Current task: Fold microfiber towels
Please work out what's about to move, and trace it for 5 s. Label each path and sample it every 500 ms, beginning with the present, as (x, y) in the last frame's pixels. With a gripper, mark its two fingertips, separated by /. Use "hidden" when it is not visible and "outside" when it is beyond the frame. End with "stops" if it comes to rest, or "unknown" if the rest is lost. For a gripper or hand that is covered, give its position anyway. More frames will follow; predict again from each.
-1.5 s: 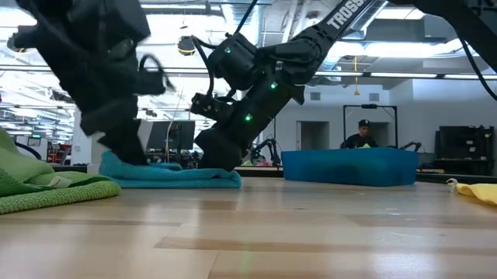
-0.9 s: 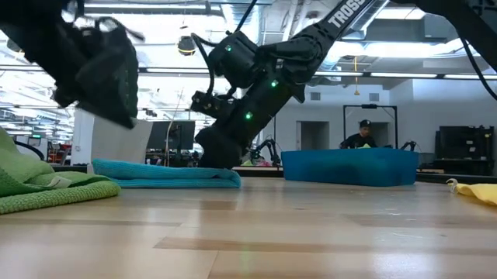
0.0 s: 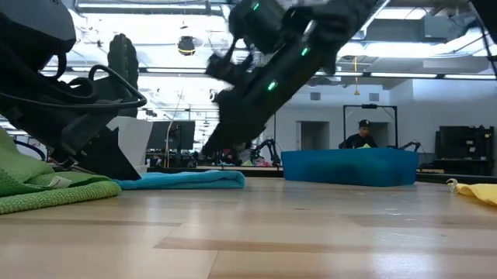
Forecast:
turquoise microfiber towel: (172, 180) (172, 179) (172, 179) (176, 179) (180, 178) (180, 178) (180, 178) (181, 179) (181, 178) (179, 175) (173, 169)
robot's left gripper: (137, 187)/(137, 187) (136, 187)/(136, 187) (149, 151)/(149, 151) (138, 164)/(138, 164) (131, 172)/(131, 172) (144, 138)/(144, 138) (152, 140)/(152, 140) (154, 165)/(154, 165) (152, 170)/(152, 170) stops
robot's right gripper: (203, 157)/(205, 155) (234, 183)/(234, 183) (239, 148)/(240, 147) (221, 164)/(222, 164) (226, 149)/(227, 149) (239, 133)/(250, 139) (238, 166)/(253, 173) (243, 169)/(259, 174) (242, 184)/(256, 188) (243, 171)/(245, 172) (204, 133)/(206, 134)

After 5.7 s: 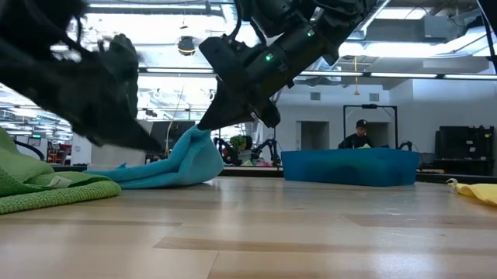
turquoise microfiber towel: (171, 167) (167, 165) (163, 165) (160, 166) (159, 166) (159, 166) (161, 166) (163, 166) (163, 166) (161, 167) (159, 171)
robot's left gripper: (161, 150)/(161, 150) (176, 184)/(176, 184) (183, 180)/(183, 180) (185, 179)/(185, 179) (133, 153)/(133, 153) (129, 186)/(129, 186) (142, 186)/(142, 186) (148, 182)/(148, 182) (162, 171)/(162, 171) (136, 163)/(136, 163) (154, 120)/(154, 120)
robot's right gripper: (201, 128)/(202, 129) (198, 125)/(200, 126) (185, 116)/(187, 117) (163, 126)/(165, 127) (168, 132)/(170, 133) (160, 120)/(161, 121) (157, 120)/(158, 121) (153, 117)/(155, 119) (154, 116)/(163, 125) (151, 100)/(164, 114) (169, 144)/(180, 151)

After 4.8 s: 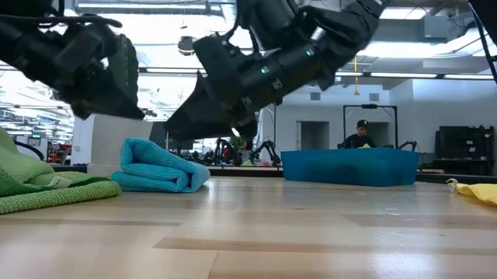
turquoise microfiber towel: (158, 169) (161, 174) (163, 174) (163, 172) (162, 170) (199, 168) (259, 162) (318, 152) (345, 144) (349, 144) (349, 147)
robot's left gripper: (144, 117)/(144, 117) (144, 170)/(144, 170) (147, 174)/(147, 174) (152, 172)/(152, 172) (152, 175)/(152, 175) (167, 140)/(167, 140) (161, 140)/(161, 140) (161, 140)/(161, 140) (156, 146)/(156, 146) (158, 147)/(158, 147) (156, 150)/(156, 150)
robot's right gripper: (167, 127)/(179, 137) (174, 175)/(184, 178) (216, 144)/(229, 152) (184, 171)/(207, 186) (194, 182)/(196, 184) (213, 156)/(213, 157) (272, 153)/(272, 153) (318, 135)/(318, 135) (339, 138)/(339, 138) (340, 153)/(340, 154) (338, 129)/(339, 131)

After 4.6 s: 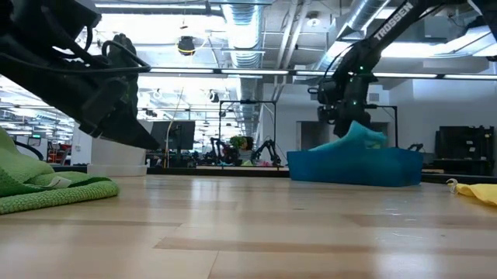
robot's left gripper: (158, 148)/(158, 148) (155, 151)/(155, 151) (154, 152)/(154, 152) (162, 140)/(162, 140) (165, 136)/(165, 136) (151, 114)/(151, 114) outside outside outside outside outside
robot's right gripper: (344, 158)/(343, 158) (337, 121)/(338, 125) (355, 150)/(356, 151) (348, 139)/(349, 141) (361, 149)/(361, 150) (351, 132)/(351, 133) (335, 98)/(334, 103) (323, 102)/(322, 110) (315, 105)/(315, 111) stops

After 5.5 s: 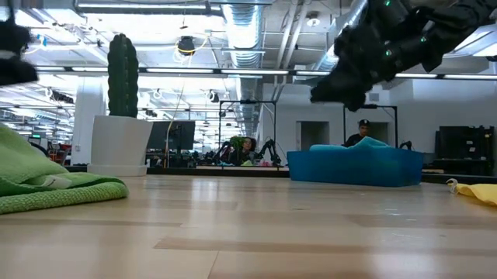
green microfiber towel: (37, 178) (66, 156) (88, 147) (110, 143) (123, 132) (125, 125) (139, 115) (153, 109) (162, 109) (186, 103) (210, 98)
robot's left gripper: outside (100, 56)/(100, 56) (136, 63)/(136, 63) (143, 57)/(143, 57) (150, 24)/(150, 24) (146, 19)/(146, 19) outside outside outside outside (179, 0)/(179, 0)
robot's right gripper: (311, 93)/(311, 101) (262, 68)/(260, 79) (192, 93)/(194, 104) (171, 128)/(175, 125) (155, 140)/(162, 134) (178, 123)/(185, 119) (182, 121)/(190, 118) (176, 107)/(183, 106) (170, 98)/(174, 98) (186, 72)/(186, 72) (264, 33)/(264, 33)

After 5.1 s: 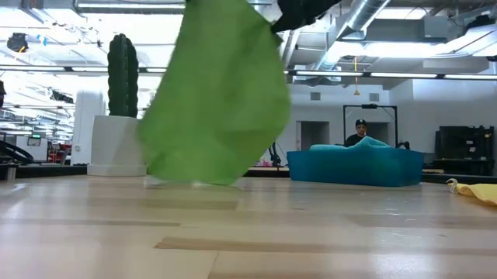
green microfiber towel: (215, 97) (231, 88) (244, 79) (243, 69) (243, 59) (241, 57) (233, 91) (225, 124) (223, 144) (225, 154) (228, 165)
robot's left gripper: (187, 1)/(187, 1) (186, 5)/(186, 5) (176, 5)/(176, 5) (192, 3)/(192, 3) (182, 3)/(182, 3) outside (137, 40)/(137, 40) (80, 98)/(80, 98) (136, 103)/(136, 103) (153, 114)/(153, 114) (158, 125)/(158, 125)
robot's right gripper: (271, 31)/(271, 31) (292, 10)/(292, 10) outside outside (299, 0)/(299, 0) (304, 4)/(304, 4) (296, 24)/(296, 25) (315, 27)/(315, 27) (298, 84)/(298, 85) (311, 148)/(311, 148) (300, 146)/(300, 146)

